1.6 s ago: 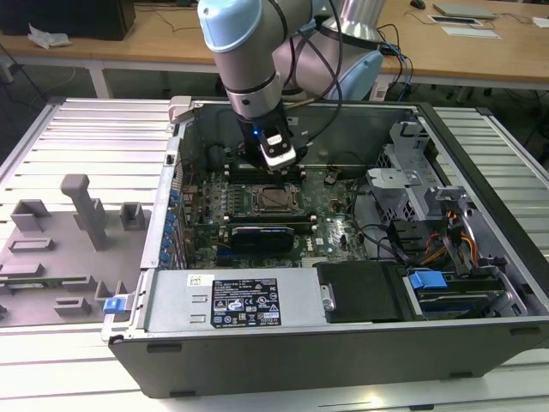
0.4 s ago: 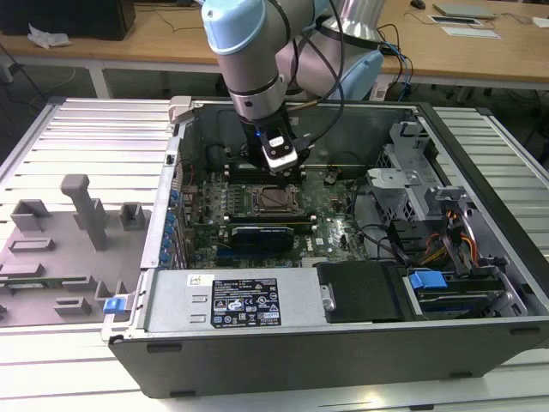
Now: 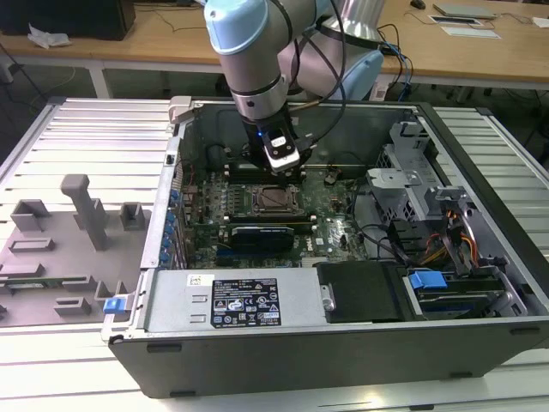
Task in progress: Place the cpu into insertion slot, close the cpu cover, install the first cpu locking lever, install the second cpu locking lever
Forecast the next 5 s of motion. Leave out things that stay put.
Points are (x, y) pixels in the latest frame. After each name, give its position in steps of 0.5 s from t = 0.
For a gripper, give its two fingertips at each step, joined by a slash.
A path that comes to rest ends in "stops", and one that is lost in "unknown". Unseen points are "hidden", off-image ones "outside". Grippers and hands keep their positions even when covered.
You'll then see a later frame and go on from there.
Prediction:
gripper: (286, 183)/(285, 183) (286, 182)/(286, 182) (287, 176)/(286, 176) (286, 175)/(286, 175) (278, 177)/(278, 177) (273, 179)/(273, 178) (274, 182)/(273, 182) (274, 187)/(274, 187) (275, 193)/(275, 193) (275, 196)/(275, 196) (275, 191)/(275, 191)

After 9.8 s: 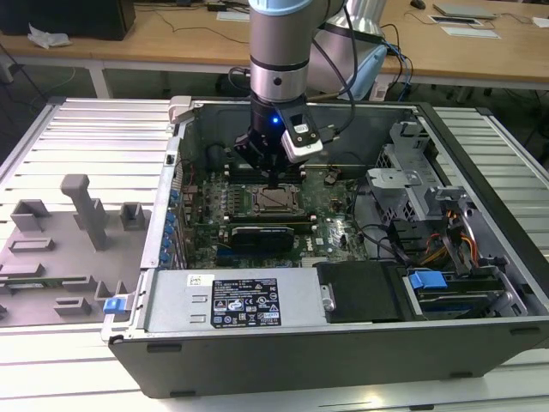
gripper: (274, 187)/(274, 187) (273, 187)/(273, 187) (273, 187)/(272, 187) (273, 185)/(273, 185) (273, 180)/(273, 180) (274, 182)/(273, 182) (274, 188)/(274, 188) (275, 195)/(275, 195) (274, 199)/(274, 199) (270, 203)/(269, 203) (267, 207)/(267, 207)

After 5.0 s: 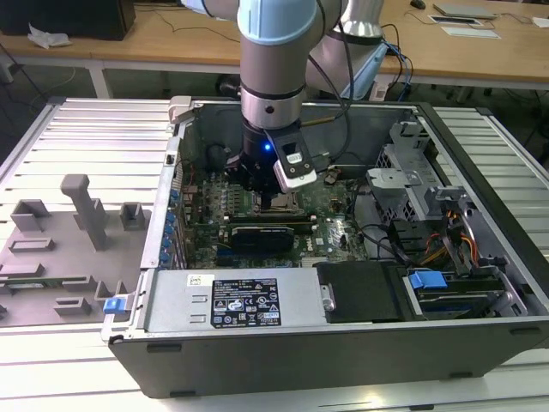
gripper: (267, 207)/(267, 207) (266, 210)/(266, 210) (265, 212)/(265, 212) (263, 213)/(263, 213) (260, 210)/(260, 210) (259, 212)/(258, 212) (256, 212)/(256, 212) (255, 212)/(255, 212) stops

